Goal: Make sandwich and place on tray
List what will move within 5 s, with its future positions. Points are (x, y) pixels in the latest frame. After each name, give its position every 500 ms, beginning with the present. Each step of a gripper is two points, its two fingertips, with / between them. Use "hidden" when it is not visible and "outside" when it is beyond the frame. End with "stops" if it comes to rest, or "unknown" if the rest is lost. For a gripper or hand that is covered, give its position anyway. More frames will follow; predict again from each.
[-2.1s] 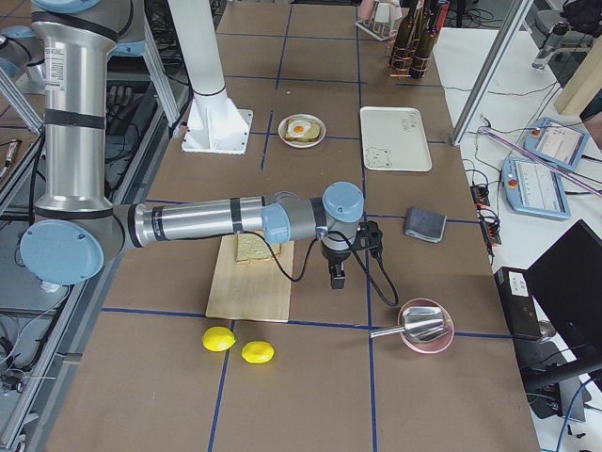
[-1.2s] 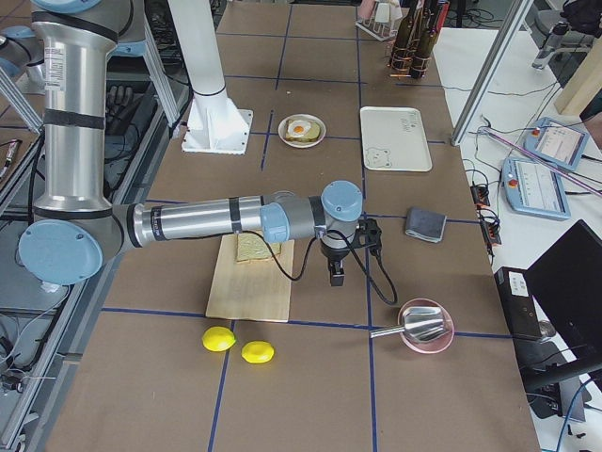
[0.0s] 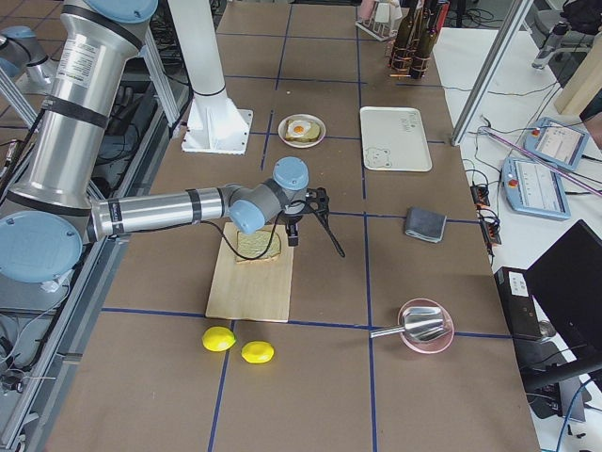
plain bread slice: (258, 245) (258, 245) (258, 245) (258, 245) (258, 245) (256, 243) (255, 241) (265, 201) (277, 171) (290, 146) (303, 121)
robot's right gripper: (288, 216)/(291, 242) (277, 229)/(278, 254) (272, 241)/(272, 263) (268, 243)/(266, 263) (265, 248)/(263, 260) (262, 250)/(261, 253) (260, 239)/(260, 242) (270, 209)/(270, 211) (301, 170)/(301, 171) (315, 135)/(314, 136) (310, 128)/(310, 129)

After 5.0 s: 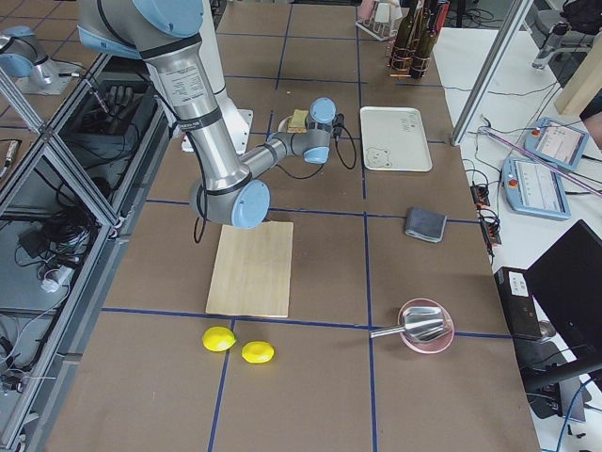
robot's left gripper: outside outside outside outside outside (330, 33)/(328, 35) (316, 77)/(317, 80) (306, 98)/(307, 102) (297, 109)/(299, 112) (294, 113)/(296, 116) (294, 115)/(295, 117)
robot's right gripper: (310, 128)/(310, 129) (307, 129)/(307, 130) (305, 129)/(305, 131) (305, 129)/(304, 131) (318, 120)/(314, 140) (339, 133)/(335, 155) (353, 153)/(351, 177) (363, 170)/(365, 195) (365, 178)/(369, 203) (362, 180)/(366, 205) (357, 179)/(362, 204)

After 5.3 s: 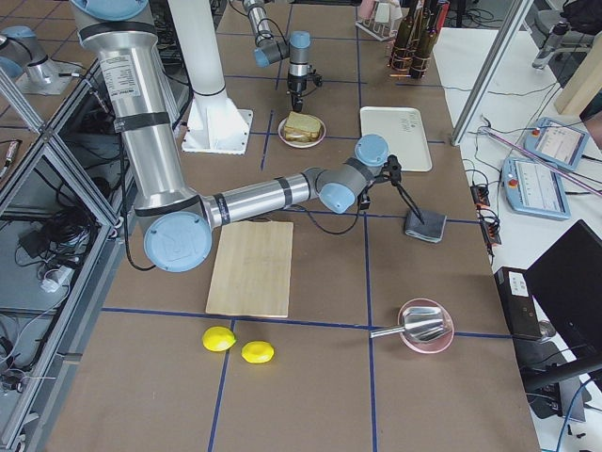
plain bread slice: (303, 123) (303, 123) (310, 120) (333, 115) (364, 118) (388, 121) (394, 124) stops
round white plate: (302, 131) (302, 131) (309, 128) (332, 123) (363, 125) (387, 128) (392, 132) stops
bread slice with fried egg: (302, 131) (302, 131) (309, 128) (332, 122) (363, 125) (387, 128) (392, 131) stops
robot's left gripper: (295, 116)/(296, 118) (295, 117)/(296, 119) (298, 115)/(299, 115) (317, 109)/(318, 109) (352, 113)/(352, 113) (369, 122)/(370, 122) (372, 124)/(374, 124) (370, 119)/(375, 119) (353, 91)/(356, 92) (347, 42)/(347, 45) outside
robot's right gripper: (356, 178)/(360, 203) (356, 178)/(360, 203) (356, 178)/(360, 203) (357, 177)/(361, 202) (354, 178)/(358, 203) (344, 178)/(348, 204) (341, 179)/(345, 204) (341, 179)/(345, 204) (345, 182)/(349, 207) (353, 189)/(359, 214) (343, 209)/(352, 236)

